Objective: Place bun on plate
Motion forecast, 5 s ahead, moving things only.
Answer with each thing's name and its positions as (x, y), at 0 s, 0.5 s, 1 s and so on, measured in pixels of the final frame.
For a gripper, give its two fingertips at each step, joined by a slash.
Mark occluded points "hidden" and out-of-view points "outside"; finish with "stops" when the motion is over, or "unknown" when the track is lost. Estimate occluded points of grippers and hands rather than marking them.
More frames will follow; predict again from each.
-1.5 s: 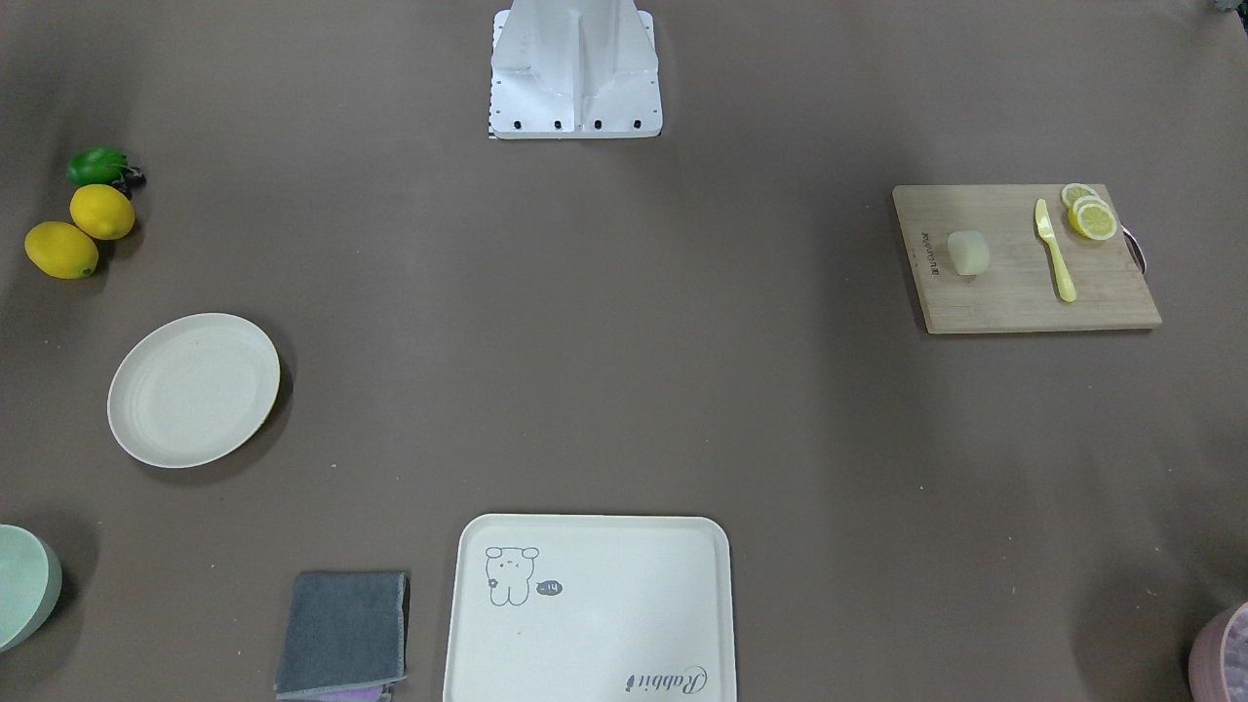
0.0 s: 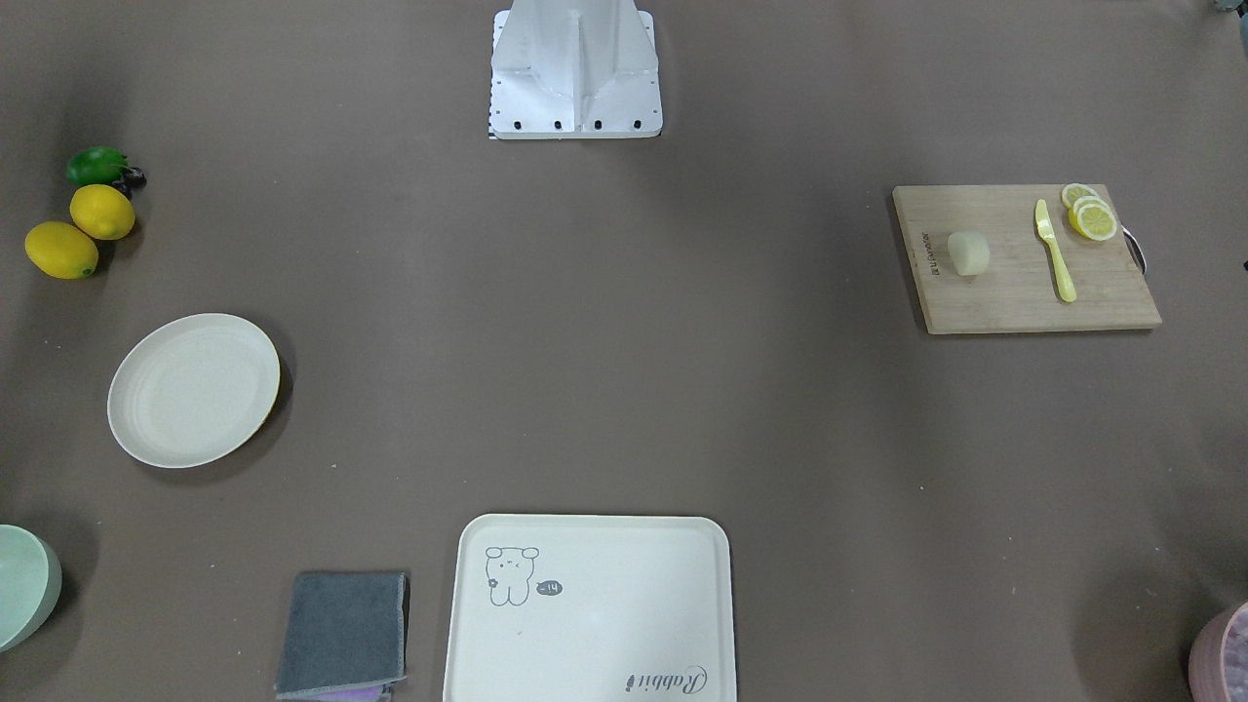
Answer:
round cream plate: (193, 390) (193, 390) (193, 390) (202, 387) (220, 381) (238, 375) (330, 354) (499, 317) (582, 312) (618, 315) (617, 317)
robot's left gripper: outside outside/(1220, 280) outside/(1215, 278) outside/(1213, 278) outside/(1210, 275) outside/(1209, 272) outside/(1209, 272) outside/(1209, 271) outside/(1209, 271) outside/(1208, 271) (1198, 283)/(1126, 259)
robot's right gripper: outside outside (79, 368)/(15, 370) (145, 378)/(93, 376) (148, 375)/(124, 373) (154, 368)/(151, 368) (239, 340)/(236, 340) (430, 298)/(428, 298) (546, 284)/(544, 284) (554, 294)/(535, 291) (482, 290)/(416, 280)

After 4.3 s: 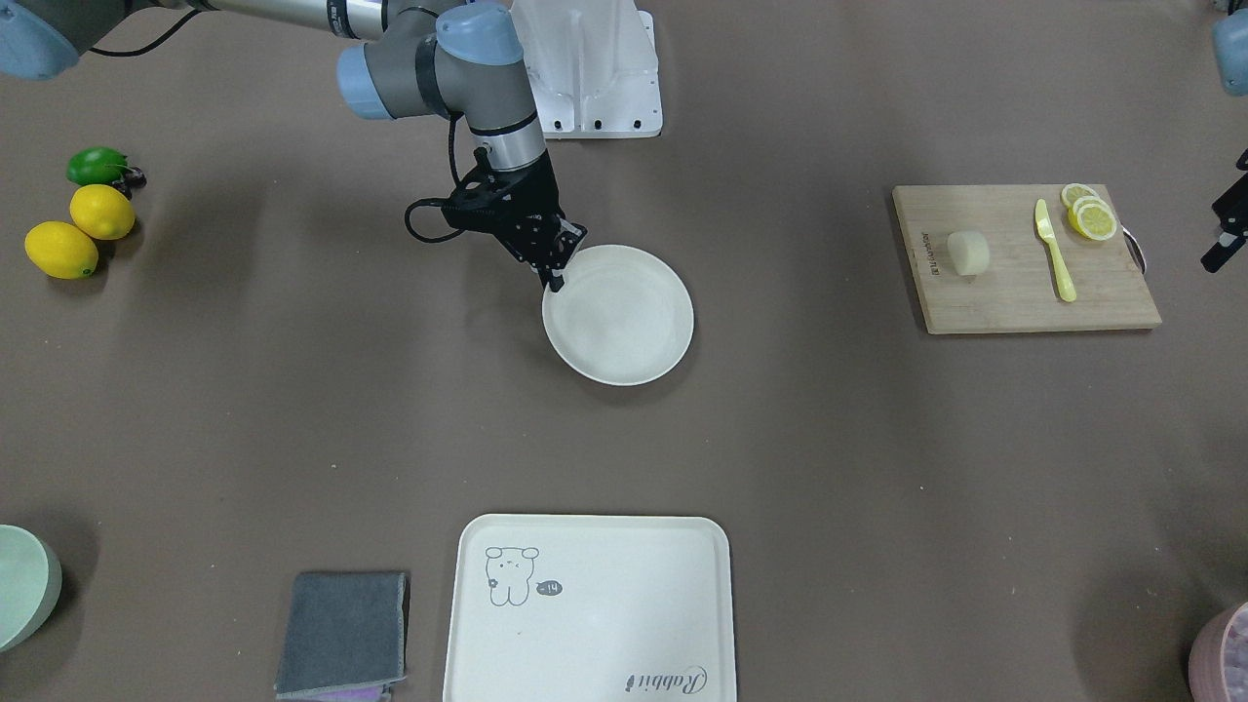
small pale bun: (967, 252) (967, 252) (967, 252) (967, 252) (967, 252) (966, 252) (930, 259) (882, 267) (735, 285) (685, 291) (635, 297)
robot's left gripper: outside/(1209, 271) outside/(1186, 266) (1127, 263)/(1063, 246) (1052, 245)/(993, 234) (1000, 254)/(943, 244) (981, 257)/(939, 250) (954, 254)/(947, 252) (881, 271)/(875, 269) (729, 285)/(724, 283) (606, 281)/(601, 279) (608, 295)/(581, 287)
robot's right gripper: (553, 290)/(548, 289) (534, 289)/(489, 283) (362, 301)/(289, 291) (175, 299)/(90, 294) (59, 283)/outside (45, 279)/outside (42, 277)/outside (38, 279)/outside (10, 277)/outside outside outside

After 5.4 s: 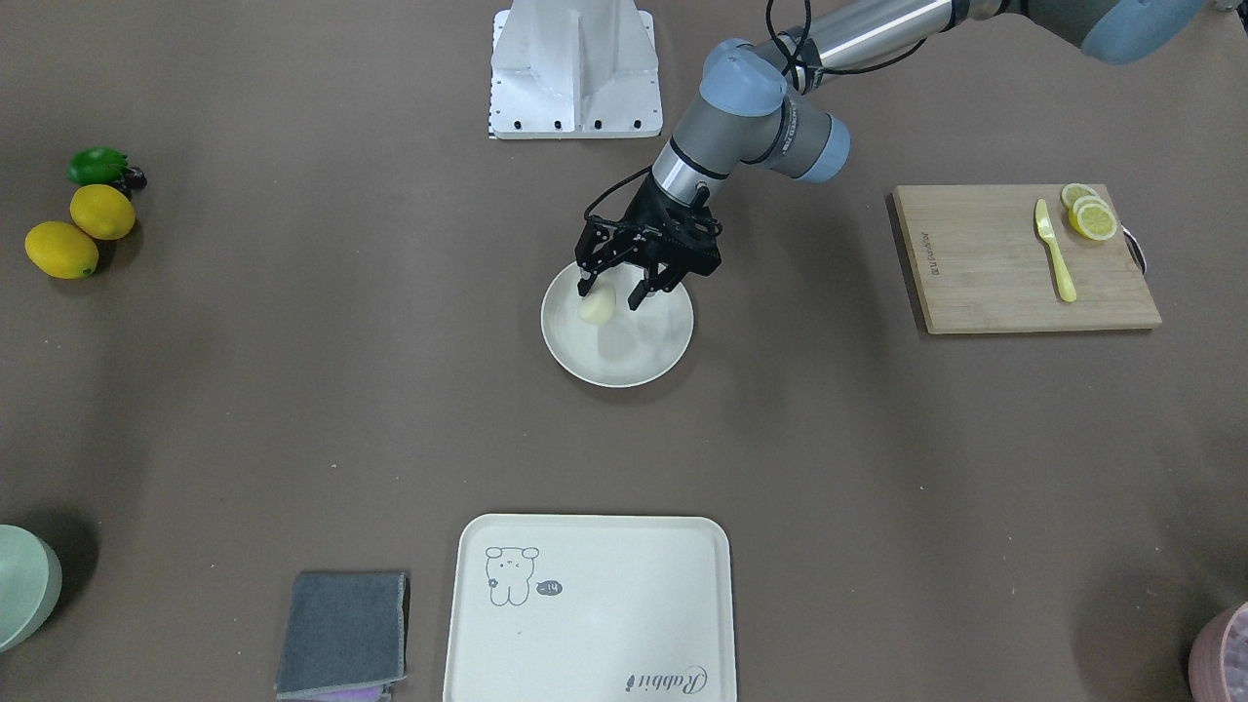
small pale bun: (597, 302) (595, 320) (594, 338) (593, 351) stops
robot's left gripper: (625, 306)/(580, 292) (634, 313)/(583, 298) (698, 305)/(633, 288) (954, 310)/(871, 289) outside/(1176, 272) outside outside outside outside stops

